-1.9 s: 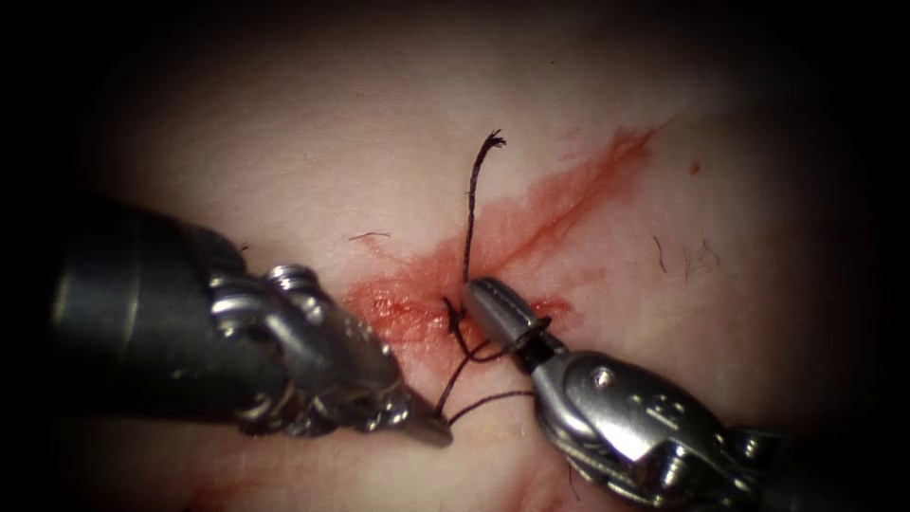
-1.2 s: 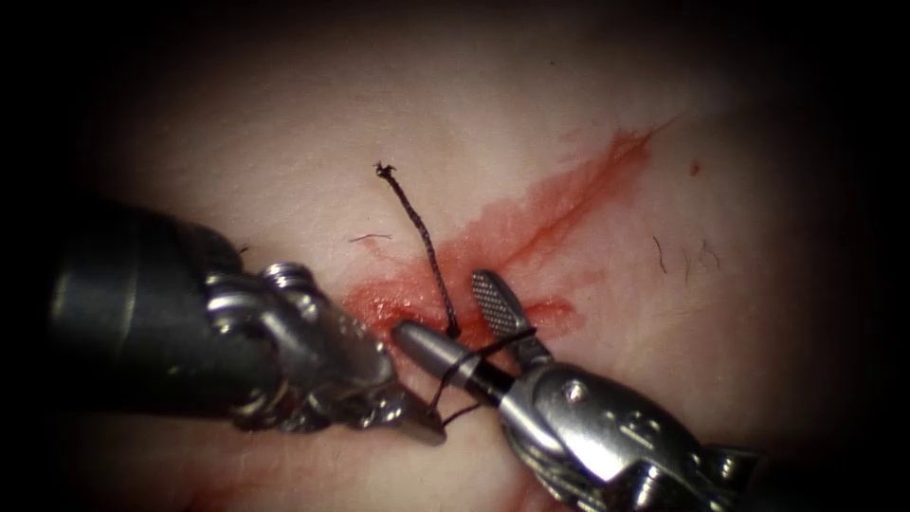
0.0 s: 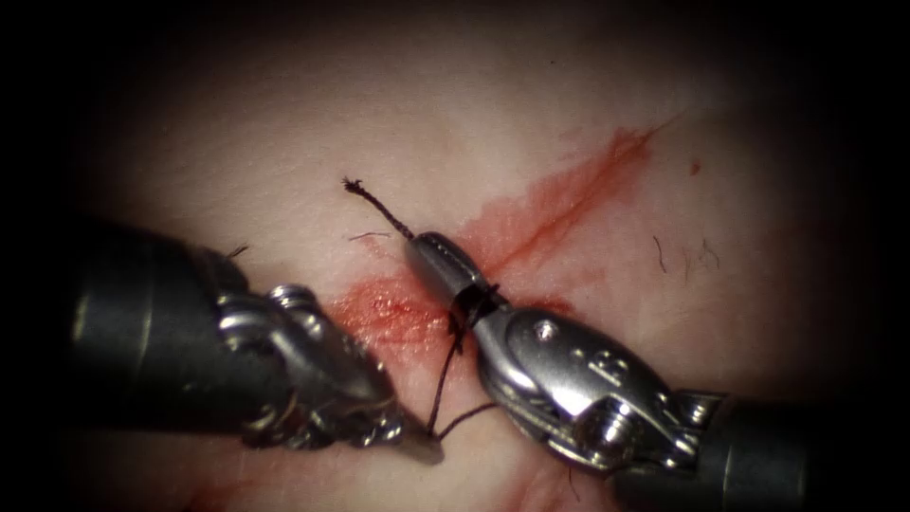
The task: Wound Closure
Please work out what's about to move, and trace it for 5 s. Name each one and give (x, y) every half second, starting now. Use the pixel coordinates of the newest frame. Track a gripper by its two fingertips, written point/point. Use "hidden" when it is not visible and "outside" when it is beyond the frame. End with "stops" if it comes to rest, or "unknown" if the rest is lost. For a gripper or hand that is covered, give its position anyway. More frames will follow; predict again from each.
long black suture thread: (449, 364) (441, 378) (409, 344) (427, 332) (448, 280) (453, 269) (453, 272) (459, 274) (471, 277) (477, 267) (474, 255)
short black suture tail: (397, 225) (424, 272) (462, 341) (463, 334) (466, 366) (468, 395) (471, 422) (481, 434) (508, 429) (528, 417) (522, 398)
left gripper: (441, 451)/(435, 461) (380, 422)/(374, 434) (273, 330)/(267, 341) (285, 288)/(278, 300) (390, 120)/(381, 131) (418, 81)/(409, 92) (421, 82)/(412, 93) (422, 85)/(413, 96) (423, 83)/(415, 94) (420, 69)/(412, 80) (414, 53)/(405, 64)
right gripper: (409, 245)/(422, 235) (445, 297)/(456, 287) (473, 356)/(478, 337) (496, 351)/(498, 332) (472, 389)/(472, 371) (469, 431)/(465, 415) (473, 473)/(465, 457) (485, 496)/(474, 480) (517, 494)/(505, 478) (540, 480)/(528, 462) (533, 451)/(523, 433)

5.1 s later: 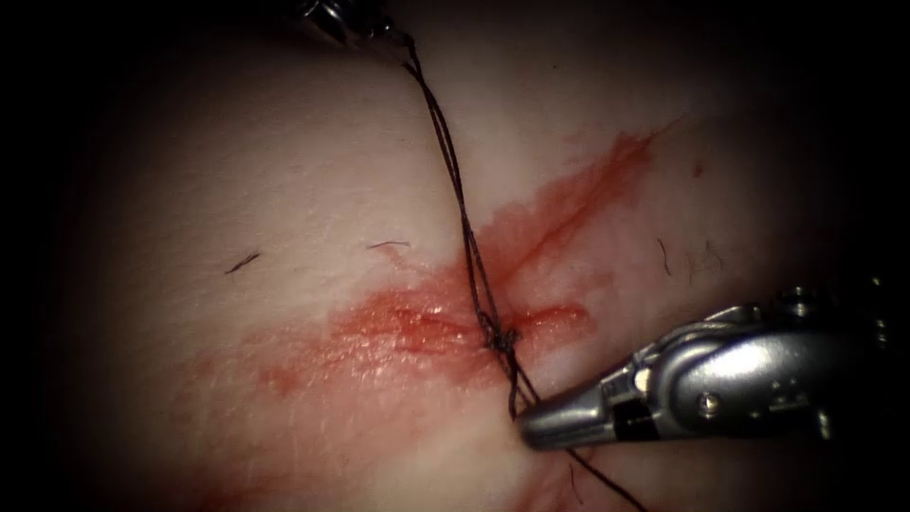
long black suture thread: (473, 253) (465, 249) (462, 245) (459, 242) (459, 242) (459, 242) (460, 247) (471, 249) (472, 245) (456, 247) (440, 251)
short black suture tail: (520, 394) (523, 388) (514, 378) (505, 367) (501, 365) (497, 363) (495, 377) (522, 390) (494, 407) (457, 413) (431, 417)
right gripper: (530, 445)/(520, 427) (547, 452)/(542, 425) (536, 437)/(549, 369) (525, 421)/(556, 313) (503, 395)/(524, 328) (482, 369)/(491, 344) (487, 405)/(486, 387) (521, 421)/(512, 401) (503, 437)/(491, 417) (464, 446)/(451, 427) (432, 452)/(421, 434)

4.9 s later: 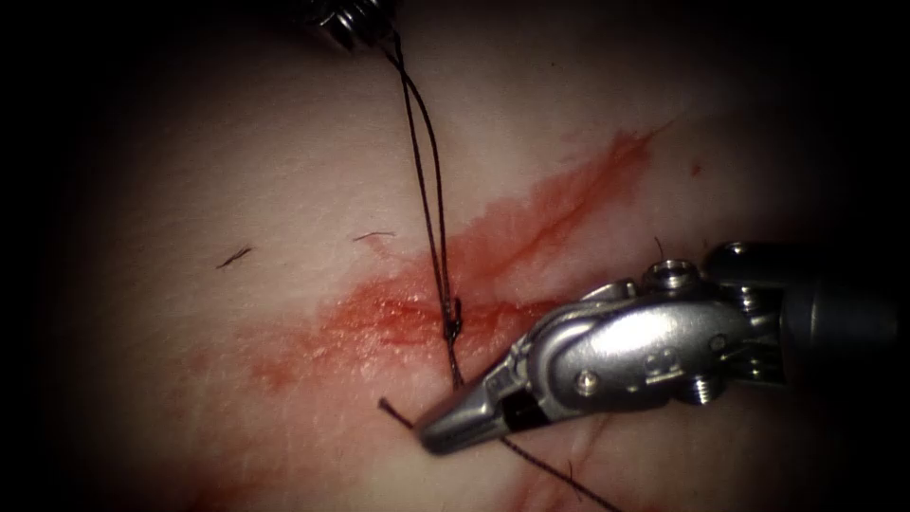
long black suture thread: (439, 250) (441, 253) (443, 255) (438, 272) (412, 249) (393, 229) (404, 238) (418, 250) (420, 257) (431, 277) (432, 280)
short black suture tail: (429, 415) (437, 422) (444, 430) (471, 425) (444, 342) (361, 275) (388, 305) (422, 349) (419, 367) (419, 383) (425, 381)
left gripper: (398, 44)/(390, 55) (394, 49)/(385, 60) (389, 54)/(381, 65) (317, 130)/(311, 143) (223, 146)/(218, 163) (192, 64)/(183, 81) (214, 89)/(205, 109) (258, 116)/(249, 139) (276, 131)/(268, 154) (330, 171)/(324, 197) (337, 181)/(331, 208)
right gripper: (431, 451)/(419, 432) (439, 458)/(427, 439) (446, 465)/(435, 447) (481, 498)/(460, 447) (564, 510)/(534, 414) (624, 493)/(607, 381) (574, 406)/(576, 272) (484, 329)/(500, 198) (433, 351)/(447, 227) (403, 360)/(417, 240) (370, 350)/(385, 232)

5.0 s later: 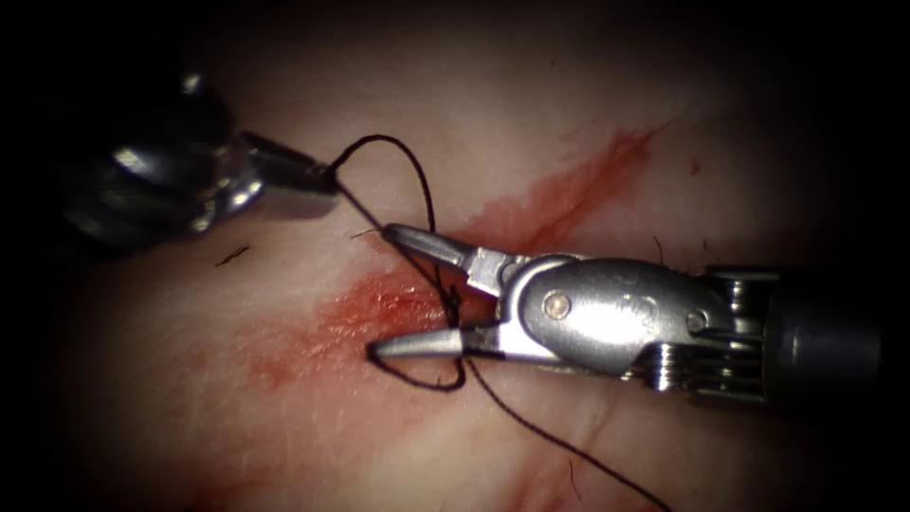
long black suture thread: (432, 280) (434, 282) (435, 292) (432, 287) (443, 280) (433, 269) (389, 260) (384, 270) (416, 286) (418, 326) (392, 350)
short black suture tail: (425, 381) (432, 381) (429, 397) (432, 391) (443, 393) stops
left gripper: (337, 181)/(331, 208) (337, 179)/(331, 205) (337, 179)/(331, 206) (341, 183)/(336, 212) (341, 183)/(336, 214) (258, 173)/(252, 201) (144, 185)/(137, 211) (153, 187)/(147, 211) (227, 162)/(210, 212) (279, 146)/(239, 272) (286, 260)/(213, 370)
right gripper: (370, 350)/(385, 232) (346, 340)/(358, 225) (336, 347)/(348, 238) (326, 337)/(333, 247) (329, 313)/(332, 276) (396, 279)/(397, 259) (528, 309)/(530, 221) (578, 353)/(584, 224) (562, 366)/(570, 239) (554, 375)/(561, 246) (549, 381)/(555, 251)

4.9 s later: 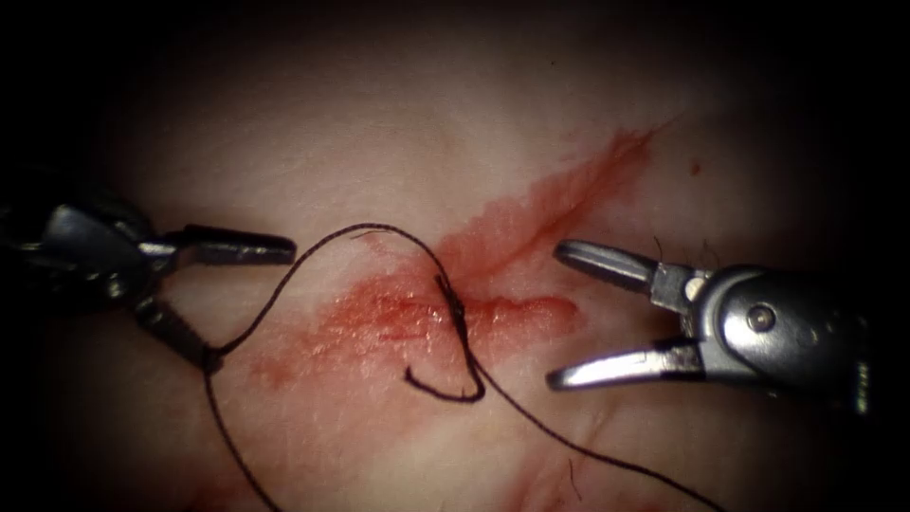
long black suture thread: (391, 348) (395, 356) (401, 370) (403, 368) (404, 367) (404, 366) (405, 365) (405, 361) (402, 350) stops
short black suture tail: (451, 390) (431, 393) (445, 390) (449, 390) (451, 390) (450, 391) (450, 392) (431, 384) (381, 333) (380, 340) (387, 349)
left gripper: (294, 252)/(218, 364) (252, 292)/(195, 395) (172, 229)/(139, 344) (352, 273)/(325, 379) (456, 311)/(434, 400) (443, 338)/(427, 401) (431, 365)/(421, 402) (405, 373)/(398, 394) (357, 323)/(350, 346) (351, 331)/(344, 353) (353, 336)/(346, 359)
right gripper: (549, 380)/(555, 250) (547, 384)/(555, 253) (542, 388)/(549, 256) (544, 386)/(552, 254) (545, 386)/(553, 254) (541, 389)/(551, 258) (538, 393)/(548, 261) (529, 396)/(538, 265) (485, 390)/(497, 267) (425, 385)/(443, 263) (456, 416)/(473, 282)

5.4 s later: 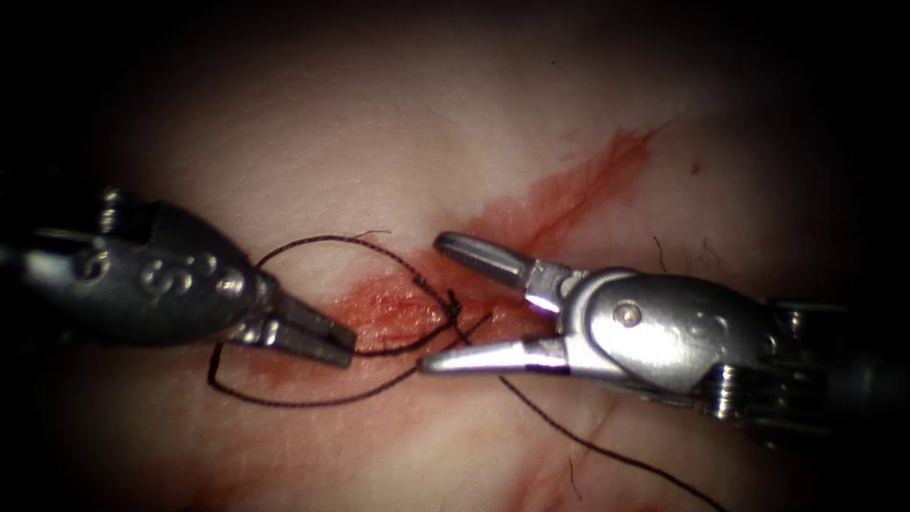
short black suture tail: (390, 350) (395, 348) (397, 353) (398, 355) (396, 356) (394, 357) (377, 344) (340, 293) (273, 165) (255, 155) (243, 149)
left gripper: (355, 338)/(348, 361) (361, 338)/(354, 360) (368, 344)/(361, 366) (372, 346)/(365, 369) (373, 349)/(366, 371) (373, 352)/(367, 374) (351, 337)/(344, 360) (305, 284)/(298, 309) (236, 156)/(230, 197) (215, 140)/(209, 260) (202, 131)/(196, 297)
right gripper: (419, 366)/(437, 242) (391, 375)/(409, 256) (362, 369)/(378, 255) (342, 369)/(359, 255) (337, 336)/(346, 282) (338, 316)/(341, 303) (355, 340)/(364, 279) (400, 369)/(419, 241) (491, 375)/(517, 235) (483, 381)/(512, 242) (479, 384)/(509, 246)

